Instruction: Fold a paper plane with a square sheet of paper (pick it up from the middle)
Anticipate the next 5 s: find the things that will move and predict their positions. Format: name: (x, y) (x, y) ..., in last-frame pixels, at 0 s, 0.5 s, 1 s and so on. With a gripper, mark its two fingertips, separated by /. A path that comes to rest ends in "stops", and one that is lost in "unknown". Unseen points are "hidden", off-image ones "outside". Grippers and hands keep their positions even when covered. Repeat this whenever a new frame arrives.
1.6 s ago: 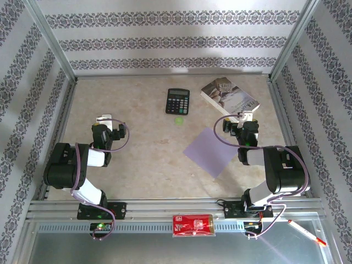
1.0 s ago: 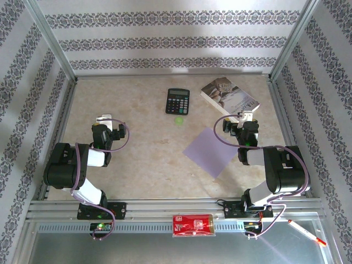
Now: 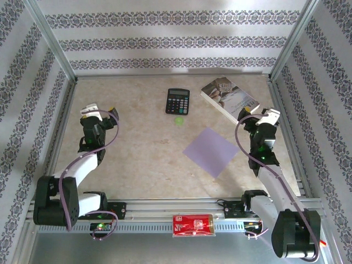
purple square sheet of paper: (211, 152) (211, 152) (211, 152) (199, 153) (170, 156) (163, 155) stops
robot's left gripper: (91, 114)/(111, 109) (139, 123)/(156, 122) (141, 134)/(159, 134) (137, 135)/(155, 135) (125, 137)/(144, 134) (140, 149)/(160, 150) (153, 153)/(172, 158) (155, 153)/(172, 160) (155, 154)/(172, 161) stops
robot's right gripper: (247, 108)/(267, 116) (213, 136)/(230, 141) (206, 154)/(219, 156) (196, 157)/(207, 158) (162, 160)/(172, 159) (188, 133)/(204, 137) (209, 136)/(225, 141) (208, 137)/(224, 142) (208, 138)/(223, 144) stops

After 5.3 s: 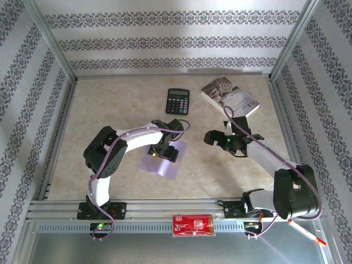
purple square sheet of paper: (163, 155) (173, 155) (184, 146) (177, 154) (170, 157) (169, 157) (168, 157) (167, 157) stops
robot's left gripper: (157, 156)/(171, 161) (171, 157)/(176, 158) (181, 148)/(184, 147) (173, 155)/(176, 154) (165, 159)/(169, 158) (163, 159)/(168, 158) (163, 159)/(168, 158) (161, 158)/(169, 157) (156, 156)/(166, 156) (157, 155)/(165, 155) (157, 155)/(163, 155)
robot's right gripper: (206, 139)/(222, 146) (206, 139)/(222, 145) (206, 131)/(221, 136) (194, 141)/(206, 144) (186, 145)/(194, 147) (178, 147)/(183, 148) (175, 145)/(178, 146) (175, 145)/(177, 146) (174, 144)/(176, 145) (173, 144)/(175, 144) (175, 140)/(178, 141)

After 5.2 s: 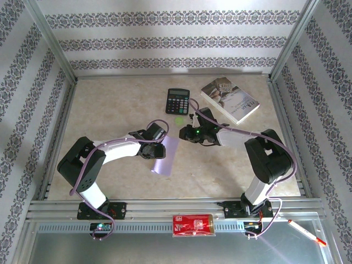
robot's right gripper: (179, 136)/(182, 137) (181, 140)/(183, 141) (179, 153)/(181, 154) (177, 164)/(177, 165) (175, 167)/(175, 167) (175, 167)/(175, 167) (175, 166)/(175, 166) (185, 154)/(185, 154) stops

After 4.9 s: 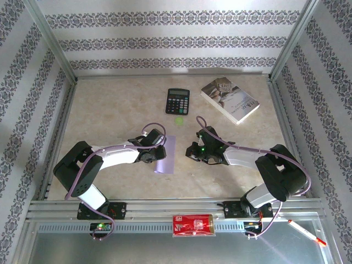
robot's left gripper: (156, 155)/(163, 154) (156, 156)/(163, 154) (156, 155)/(163, 154) (156, 156)/(163, 154) (156, 156)/(163, 154) (156, 156)/(163, 154) (156, 156)/(163, 154) (156, 155)/(164, 154) (153, 150)/(163, 148) (162, 151)/(165, 151) (157, 156)/(159, 155)
robot's right gripper: (186, 155)/(186, 155) (188, 154)/(188, 154) (188, 154)/(188, 154) (185, 154)/(185, 154) (171, 153)/(171, 153) stops

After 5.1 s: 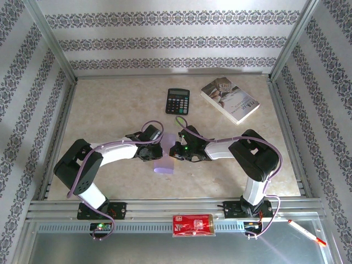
robot's left gripper: (157, 156)/(159, 155) (159, 156)/(160, 156) (154, 161)/(156, 160) (155, 165)/(156, 164) (156, 167)/(157, 166) (155, 169)/(156, 168) (153, 166)/(155, 165) (163, 148)/(164, 147) (160, 146)/(162, 145) (160, 140)/(162, 138) (159, 134)/(161, 133)

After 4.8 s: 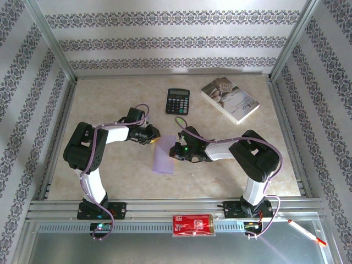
robot's left gripper: (158, 138)/(160, 137) (160, 135)/(162, 133) (158, 135)/(160, 133) (159, 148)/(161, 146) (157, 150)/(160, 149) (155, 157)/(158, 156) (156, 160)/(158, 159) (158, 162)/(158, 161) stops
robot's right gripper: (171, 155)/(171, 155) (171, 155)/(171, 155) (171, 156)/(171, 156) (171, 155)/(171, 155) (171, 155)/(171, 155) (171, 155)/(171, 155) (171, 155)/(171, 155) (171, 155)/(171, 155) (173, 156)/(173, 156) (176, 156)/(177, 156) (159, 149)/(159, 149)

